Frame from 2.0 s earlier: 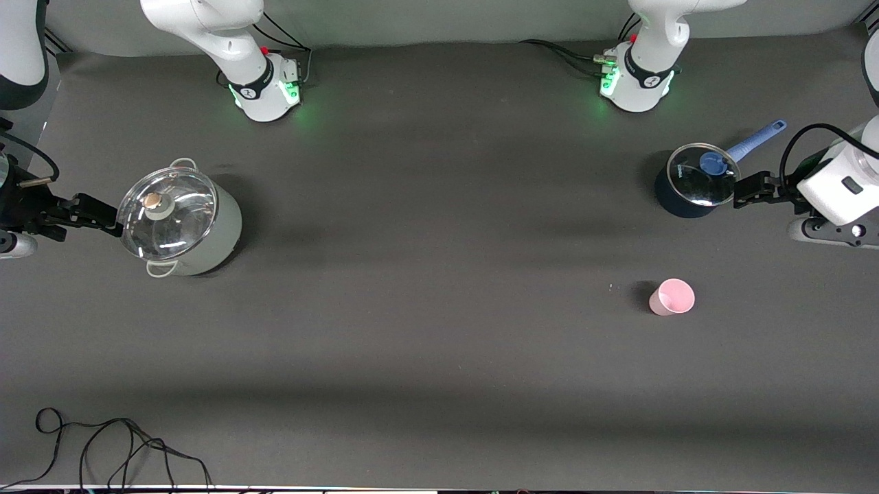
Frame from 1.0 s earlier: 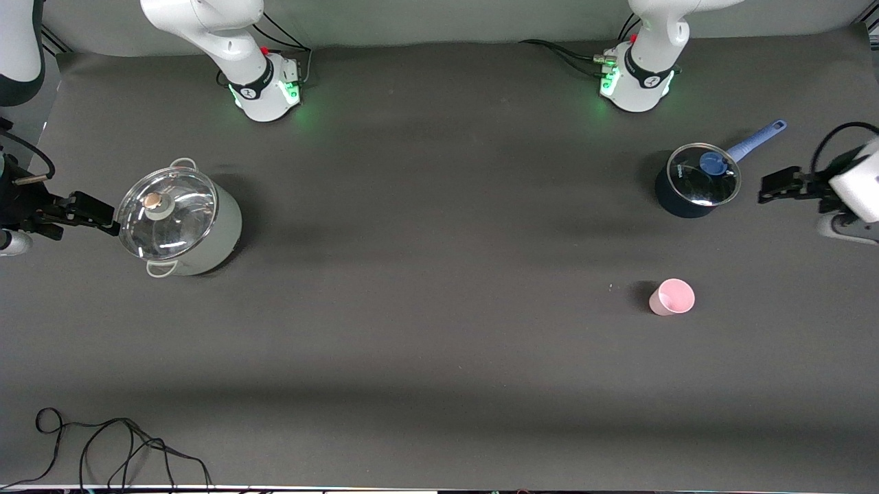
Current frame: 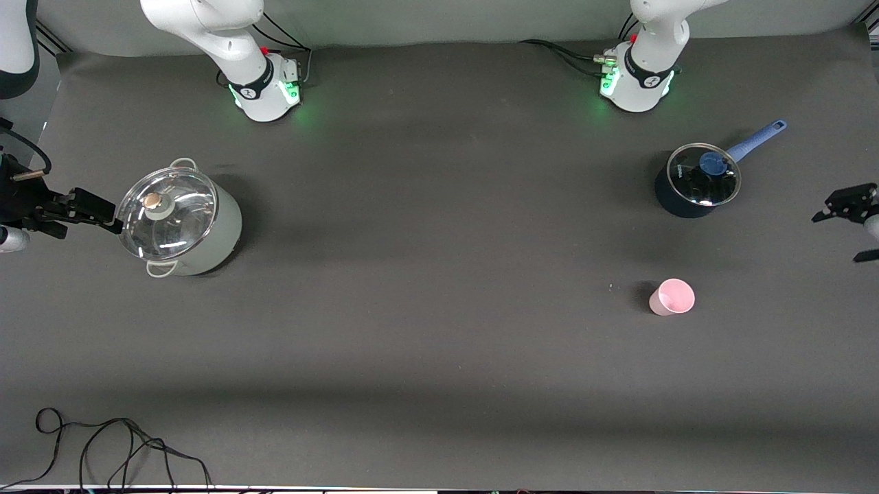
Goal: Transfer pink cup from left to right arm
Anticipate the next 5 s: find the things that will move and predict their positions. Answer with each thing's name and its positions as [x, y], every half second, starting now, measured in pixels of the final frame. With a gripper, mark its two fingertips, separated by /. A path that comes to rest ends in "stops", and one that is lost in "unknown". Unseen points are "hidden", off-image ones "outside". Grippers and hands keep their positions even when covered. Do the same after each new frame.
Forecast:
pink cup: [672, 296] [672, 296] [672, 296] [672, 296] [672, 296] [672, 296] [672, 296] [672, 296] [648, 310] [618, 325] [564, 341]
robot's left gripper: [817, 218]/[856, 255] [805, 243]/[827, 287] [767, 263]/[780, 304] [722, 279]/[735, 317] [686, 283]/[696, 319] [669, 280]/[679, 316] [662, 281]/[671, 317] [654, 284]/[662, 318] [647, 295]/[654, 321] [597, 320]/[605, 348] [542, 352]/[554, 382]
robot's right gripper: [67, 233]/[118, 229] [67, 233]/[118, 229] [66, 233]/[118, 229] [66, 233]/[118, 228] [66, 233]/[118, 228] [66, 233]/[118, 228] [66, 233]/[118, 228] [66, 233]/[118, 227] [66, 233]/[118, 227] [65, 232]/[117, 228] [62, 211]/[103, 231]

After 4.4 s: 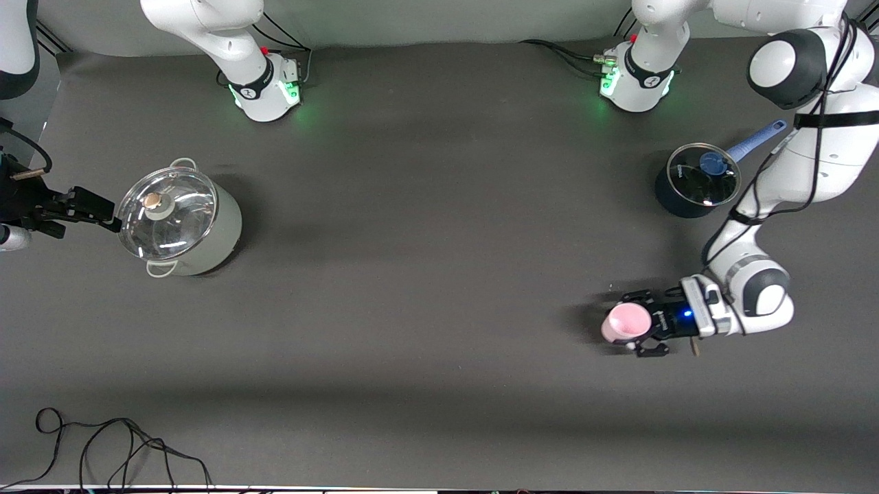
pink cup: [626, 322] [572, 339] [518, 355] [443, 354] [380, 320] [344, 285] [341, 280] stops
robot's left gripper: [606, 314]/[614, 342] [551, 349]/[562, 379] [498, 353]/[510, 384] [415, 350]/[433, 382] [358, 317]/[379, 348] [323, 284]/[344, 315] stops
robot's right gripper: [65, 233]/[117, 228] [62, 216]/[105, 231] [74, 202]/[99, 237] [75, 201]/[97, 238] [74, 201]/[96, 238] [99, 204]/[124, 240] [147, 218]/[170, 258] [239, 217]/[266, 258] [292, 214]/[324, 252] [301, 237]/[332, 276] [304, 251]/[334, 289]

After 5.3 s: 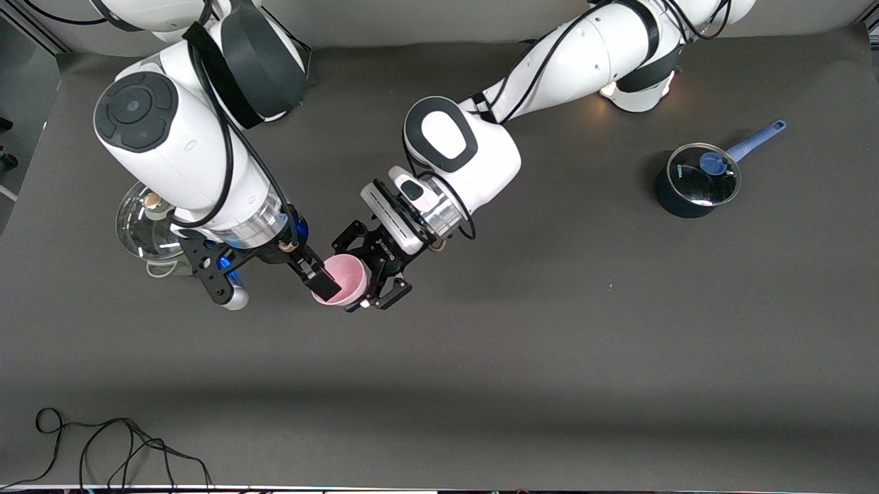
pink cup: [341, 279] [341, 279] [342, 281] [341, 287] [328, 299] [255, 332] [126, 356] [67, 333] [95, 316] [169, 329] [185, 336]
robot's left gripper: [323, 281]/[344, 311] [323, 281]/[344, 311] [325, 284]/[346, 314] [325, 284]/[346, 314] [328, 282]/[358, 323] [346, 300]/[379, 340] [397, 316]/[427, 362] [495, 306]/[516, 361] [638, 274]/[646, 330] [733, 239]/[745, 293] [777, 207]/[821, 245]
robot's right gripper: [305, 254]/[334, 291] [315, 265]/[330, 285] [323, 274]/[325, 276] [324, 274]/[325, 276] [321, 279]/[322, 281] [239, 321]/[240, 323] [100, 348]/[101, 350] [25, 323]/[28, 323] [65, 325]/[68, 325] [146, 334]/[148, 333] [164, 340]/[166, 340]

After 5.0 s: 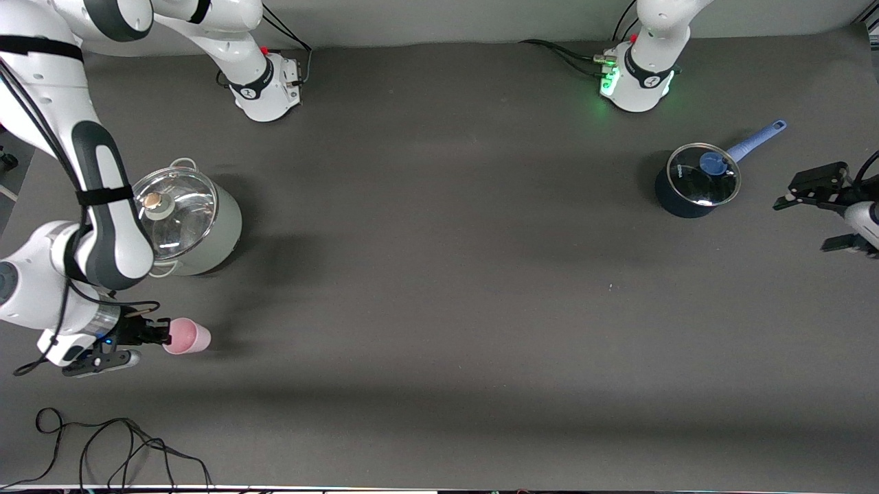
robot's left gripper: [778, 207]/[822, 244] [776, 202]/[833, 217] [745, 207]/[802, 208] [749, 210]/[807, 211] [740, 216]/[798, 216] [732, 219]/[792, 216] [728, 211]/[787, 210] [726, 209]/[785, 212] [730, 212]/[789, 219] stops
robot's right gripper: [165, 341]/[167, 340] [172, 346]/[174, 346] [168, 347]/[177, 345] [152, 345]/[187, 338] [142, 341]/[179, 333] [85, 304]/[129, 294] [53, 256]/[103, 254] [72, 240]/[121, 240] [74, 240]/[123, 241] stops

